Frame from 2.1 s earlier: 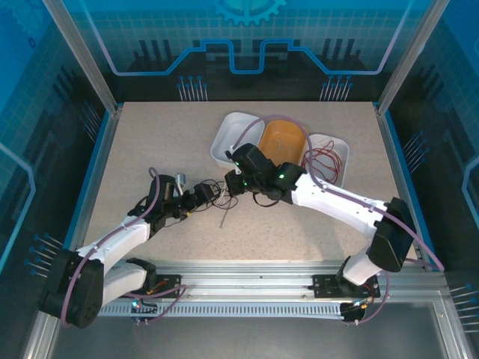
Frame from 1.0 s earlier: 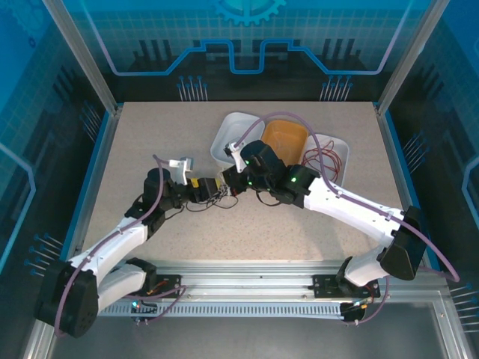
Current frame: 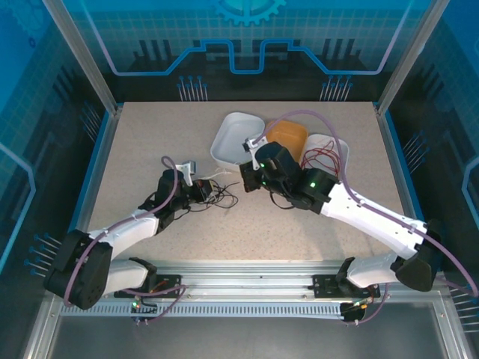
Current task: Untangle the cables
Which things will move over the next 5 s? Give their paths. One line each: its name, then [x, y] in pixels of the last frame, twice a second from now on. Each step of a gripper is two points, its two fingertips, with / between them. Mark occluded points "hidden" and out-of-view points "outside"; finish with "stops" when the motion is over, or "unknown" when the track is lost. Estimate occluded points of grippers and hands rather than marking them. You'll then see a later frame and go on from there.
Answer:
long white cable: [213, 185] [213, 190] [213, 194] [213, 196] [212, 197] [212, 198] [213, 199] [214, 197] [220, 187] [225, 180] [224, 178]
short white cable: [216, 188] [215, 192] [215, 197] [215, 200] [214, 201] [214, 202] [215, 203] [216, 201] [222, 192] [227, 184] [226, 182]
robot's left gripper: [211, 184]/[211, 184] [203, 187]/[203, 187] [201, 188]/[203, 187] [203, 186]/[204, 186] [205, 188]/[206, 188] [206, 189]/[207, 189] [208, 190]/[208, 190] [209, 191]/[209, 191] [201, 195]/[204, 195] [194, 199]/[206, 196] [193, 182]/[209, 181]
robot's right gripper: [244, 166]/[244, 166] [280, 157]/[280, 157] [255, 172]/[259, 171] [222, 190]/[227, 188] [215, 187]/[220, 185] [213, 190]/[219, 188] [212, 191]/[218, 189] [217, 191]/[217, 191] [228, 169]/[228, 169] [234, 164]/[234, 164] [231, 163]/[231, 163]

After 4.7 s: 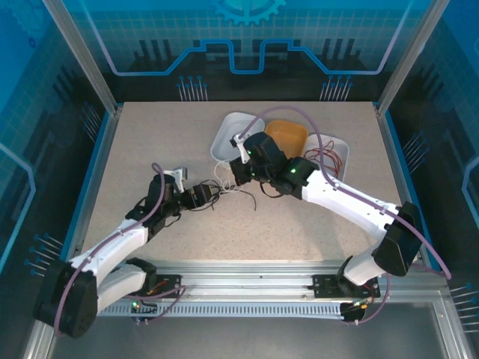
long white cable: [225, 179] [223, 177] [222, 177] [219, 175] [217, 172] [215, 171] [214, 171] [213, 171] [212, 171] [211, 171] [208, 168]
short white cable: [227, 183] [225, 182] [225, 182] [222, 182] [220, 182] [218, 182] [216, 182] [215, 182] [213, 182] [212, 181] [213, 175]
robot's left gripper: [194, 194]/[209, 190] [193, 183]/[209, 182] [204, 178]/[214, 180] [211, 166]/[214, 167] [210, 153]/[210, 153] stops
robot's right gripper: [234, 164]/[234, 164] [229, 163]/[229, 163] [228, 164]/[228, 164] [227, 166]/[227, 166] [233, 173]/[238, 171] [231, 180]/[239, 177] [234, 181]/[242, 178] [226, 178]/[234, 174] [220, 182]/[228, 178] [217, 182]/[225, 177] [217, 174]/[218, 174]

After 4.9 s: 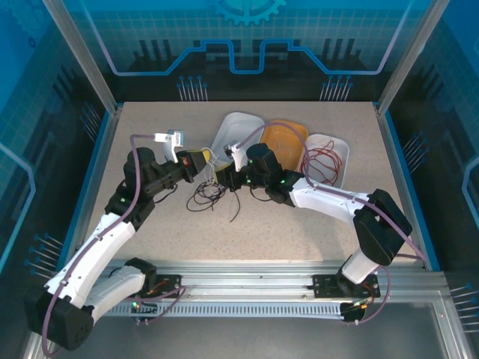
long white cable: [211, 168] [197, 169] [188, 164] [191, 157] [195, 152] [197, 148] [197, 141] [198, 138] [198, 139] [198, 138] [192, 137]
short white cable: [213, 176] [211, 170] [198, 172] [200, 176] [207, 171] [208, 166] [207, 162] [207, 165] stops
robot's left gripper: [208, 153]/[208, 153] [187, 153]/[187, 153] [173, 156]/[173, 156] [173, 133]/[173, 133] [177, 127]/[177, 127] [179, 120]/[179, 120] [180, 112]/[180, 112] stops
robot's right gripper: [215, 174]/[218, 173] [231, 177]/[231, 177] [236, 175]/[238, 173] [220, 185]/[228, 178] [210, 179]/[217, 172] [219, 188]/[231, 179] [211, 183]/[223, 172] [203, 179]/[213, 169] [199, 185]/[208, 174] [196, 190]/[205, 176] [193, 181]/[198, 175]

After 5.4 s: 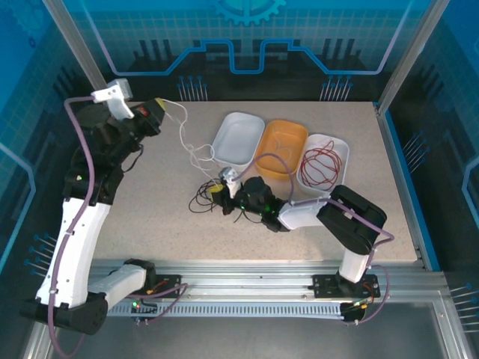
long white cable: [187, 136] [188, 147] [188, 157] [189, 165] [192, 164] [200, 163] [212, 162] [249, 151] [276, 145] [281, 149] [279, 153]
short white cable: [206, 167] [230, 156] [254, 145] [273, 136] [274, 135] [275, 144] [277, 148] stops
robot's left gripper: [160, 102]/[160, 102] [134, 97]/[134, 97] [153, 132]/[153, 132] [165, 144]/[165, 144] [173, 143]/[173, 143] [179, 143]/[179, 143] [202, 144]/[202, 144] [248, 120]/[248, 120] [273, 119]/[273, 119] [274, 137]/[281, 136] [255, 127]/[274, 127]
robot's right gripper: [210, 191]/[210, 191] [237, 194]/[237, 193] [267, 147]/[267, 147] [288, 133]/[288, 133] [290, 135]/[290, 135] [281, 148]/[293, 149] [278, 142]/[305, 145] [303, 148]/[328, 152] [306, 155]/[319, 158] [303, 152]/[314, 153] [297, 151]/[304, 151]

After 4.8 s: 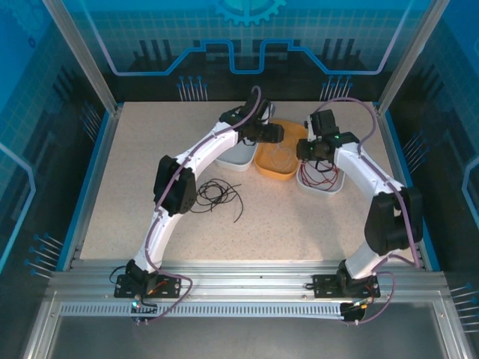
long black cable: [214, 198] [214, 198] [214, 198] [214, 198] [214, 198] [214, 198] [214, 198] [214, 198] [214, 198] [214, 198] [216, 209]
short black cable: [216, 191] [216, 191] [216, 191] [216, 191] [216, 191] [216, 191] [216, 191] [216, 191] [216, 191] [216, 191] [216, 200]
robot's left gripper: [265, 136]/[279, 137] [236, 118]/[261, 117] [213, 136]/[238, 133] [192, 146]/[216, 140] [190, 152]/[214, 146] [174, 168]/[198, 158] [165, 198]/[187, 186] [170, 208]/[189, 197] [174, 207]/[193, 197] [177, 205]/[195, 194] [181, 206]/[196, 196]
robot's right gripper: [301, 152]/[308, 152] [291, 153]/[298, 151] [292, 154]/[292, 154] [275, 145]/[275, 145] [266, 157]/[270, 156] [266, 148]/[276, 145] [242, 197]/[252, 193] [239, 203]/[252, 200] [222, 193]/[241, 191] [225, 199]/[237, 199] [232, 191]/[232, 191]

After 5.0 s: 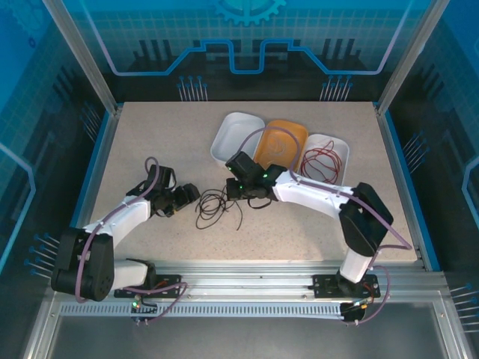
long black cable: [216, 209] [219, 204] [222, 200] [225, 196] stops
short black cable: [216, 200] [214, 190] [213, 179] [211, 169] [217, 162] [221, 154] [217, 145] [212, 136] [223, 127] [238, 136] [236, 144]
robot's left gripper: [181, 206]/[196, 197] [192, 204]/[205, 197] [192, 199]/[208, 192] [206, 188]/[222, 185] [212, 184]/[216, 183] [187, 185]/[206, 175] [184, 181]/[202, 172] [190, 179]/[208, 168] [183, 185]/[203, 175] [180, 185]/[200, 175] [180, 188]/[200, 177]
robot's right gripper: [232, 192]/[232, 192] [222, 173]/[222, 173] [218, 158]/[218, 158] [214, 154]/[214, 154] [217, 152]/[217, 152] [238, 136]/[238, 136] [232, 126]/[232, 126] [224, 117]/[224, 117] [239, 100]/[239, 100] [245, 126]/[245, 126] [243, 138]/[250, 137]

